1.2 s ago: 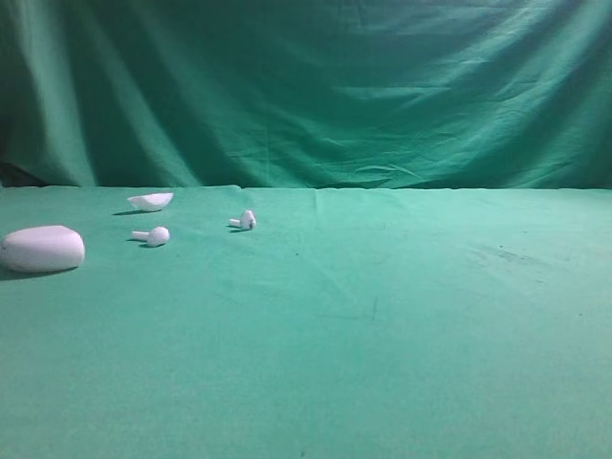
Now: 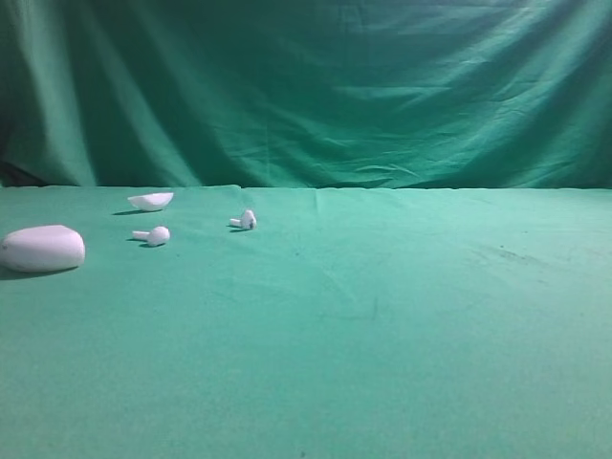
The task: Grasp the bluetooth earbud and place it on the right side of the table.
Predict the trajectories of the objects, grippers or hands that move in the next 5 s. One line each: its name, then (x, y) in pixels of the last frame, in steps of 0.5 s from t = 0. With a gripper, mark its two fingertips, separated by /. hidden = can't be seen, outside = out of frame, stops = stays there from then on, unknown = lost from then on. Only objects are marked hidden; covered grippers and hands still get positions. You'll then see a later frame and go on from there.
white bluetooth earbud: (244, 221) (244, 221) (244, 221) (244, 221) (244, 221) (244, 221) hidden hidden hidden hidden (605, 237)
black robot gripper: outside outside outside (332, 102)/(351, 103) (226, 191)/(268, 187) (222, 224)/(260, 218) (234, 228)/(253, 226) outside outside outside (607, 243)/(610, 242)

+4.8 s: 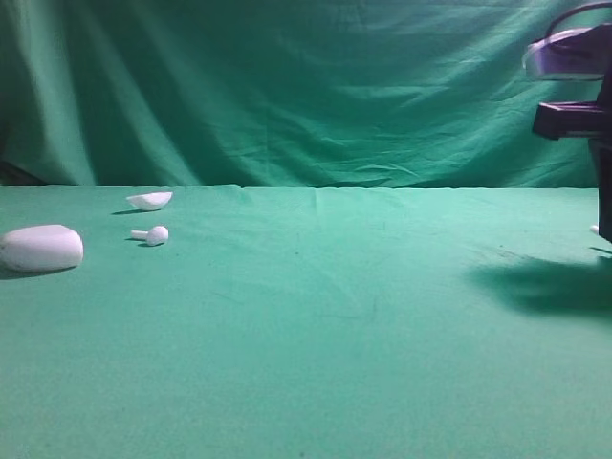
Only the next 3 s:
white bluetooth earbud: (607, 232) (604, 239) (601, 241) stops
black robot gripper: (609, 242)/(610, 242) (598, 193)/(609, 193) (584, 120)/(604, 122) (576, 74)/(601, 77) outside outside outside

